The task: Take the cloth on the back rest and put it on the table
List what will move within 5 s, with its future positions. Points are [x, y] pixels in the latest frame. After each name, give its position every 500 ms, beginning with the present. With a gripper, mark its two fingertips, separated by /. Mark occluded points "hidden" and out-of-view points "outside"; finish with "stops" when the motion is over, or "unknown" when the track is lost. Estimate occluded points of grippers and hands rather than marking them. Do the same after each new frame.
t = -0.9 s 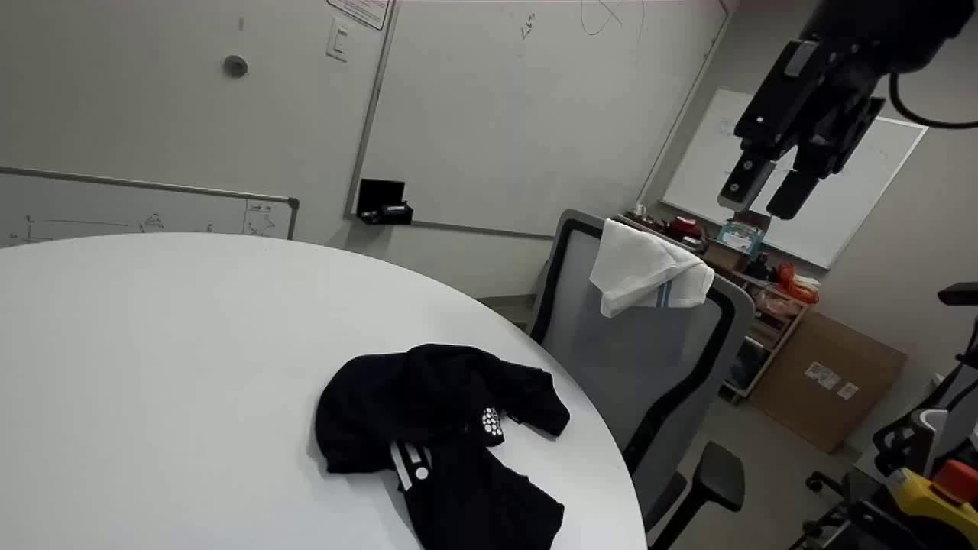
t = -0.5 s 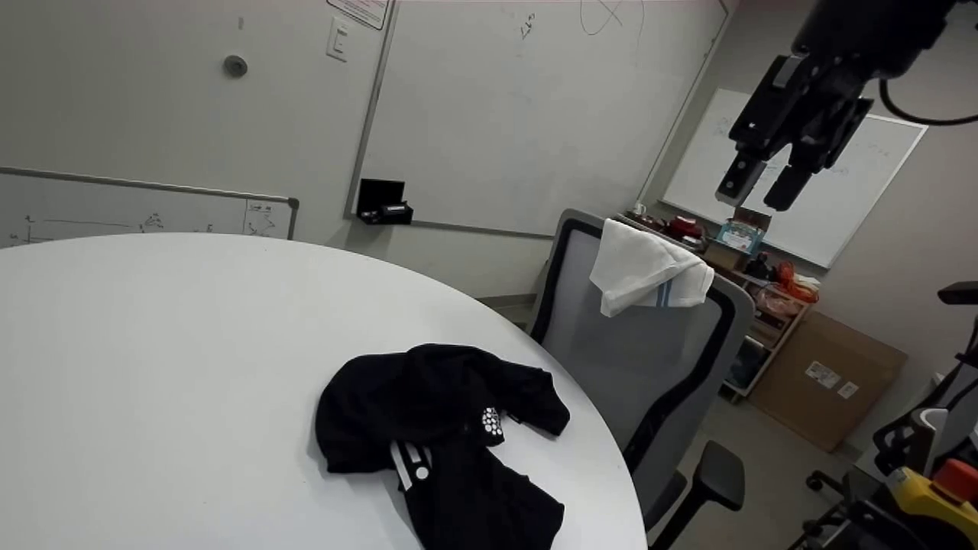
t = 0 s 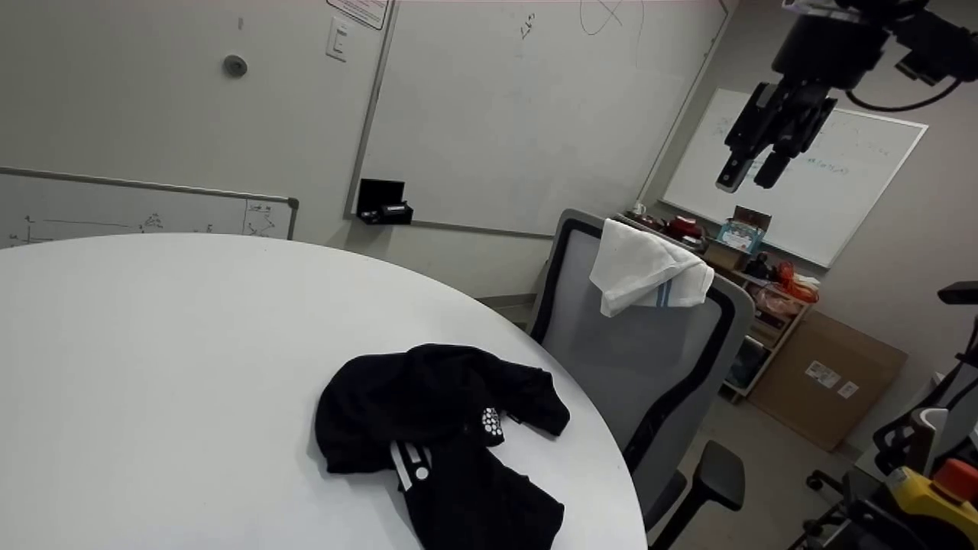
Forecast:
gripper: [760, 186]/[724, 191] [756, 208]/[723, 219] [741, 242]/[709, 257] [719, 247]/[688, 262] [701, 257]/[674, 272] [687, 262]/[678, 267] [679, 259]/[672, 262] [676, 248]/[659, 258] [662, 251]/[661, 251] [676, 249]/[660, 258] [683, 256]/[662, 269]

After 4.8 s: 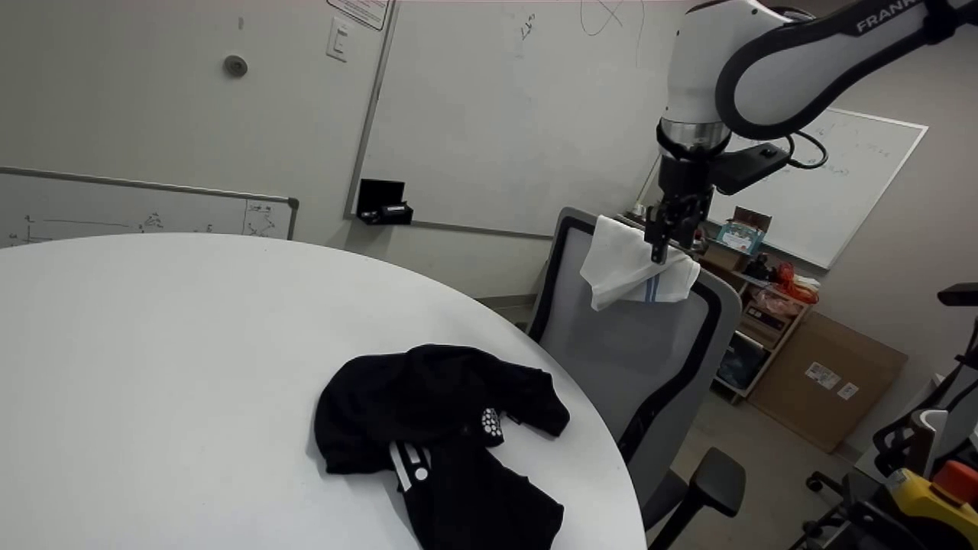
white cloth with blue stripes: [639, 263] [637, 262] [636, 262] [645, 227] [639, 153] [610, 147] [584, 228] [557, 308] [556, 365] [565, 408] [565, 417]
gripper: [684, 249]/[659, 264] [683, 257]/[672, 264] [676, 262]/[674, 264] [663, 203]/[661, 204] [678, 55]/[676, 54] outside [641, 80]/[639, 79] [617, 214]/[615, 214] [625, 306]/[622, 307] [631, 369]/[628, 370] [646, 394]/[627, 402]

